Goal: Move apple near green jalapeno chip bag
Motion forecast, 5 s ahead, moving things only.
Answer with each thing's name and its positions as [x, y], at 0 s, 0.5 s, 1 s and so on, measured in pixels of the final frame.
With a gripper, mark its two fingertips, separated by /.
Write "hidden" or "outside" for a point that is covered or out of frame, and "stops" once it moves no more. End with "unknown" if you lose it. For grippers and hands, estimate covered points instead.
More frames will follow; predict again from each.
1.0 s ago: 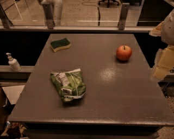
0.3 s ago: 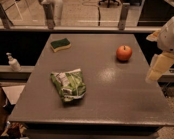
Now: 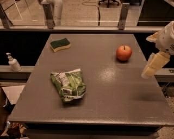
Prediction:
red apple: [124, 53] [124, 53] [124, 53] [124, 53] [124, 53] [124, 51] [123, 51] [118, 56] [108, 65] [95, 75] [83, 85]
green jalapeno chip bag: [69, 85] [69, 85] [69, 85] [69, 85] [69, 85] [69, 85] [69, 85] [69, 85] [69, 85] [68, 85] [64, 87]
robot gripper: [144, 77]/[147, 39] [137, 69]/[145, 38] [130, 65]/[141, 39] [123, 64]/[135, 41] [118, 64]/[129, 45] [118, 59]/[127, 44] [117, 59]/[125, 45] [113, 65]/[121, 48] [104, 75]/[111, 56] [91, 87]/[95, 66] [81, 98]/[82, 74]

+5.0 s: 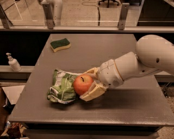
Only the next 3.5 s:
red apple: [83, 85] [82, 88] [82, 89] [82, 89] stops
green jalapeno chip bag: [64, 87] [61, 86] [61, 85] stops
robot gripper: [81, 98]/[82, 74] [80, 101]/[80, 77] [80, 102]/[80, 78] [80, 102]/[80, 78] [80, 102]/[80, 77] [88, 100]/[88, 70] [97, 99]/[96, 63] [103, 98]/[101, 59]

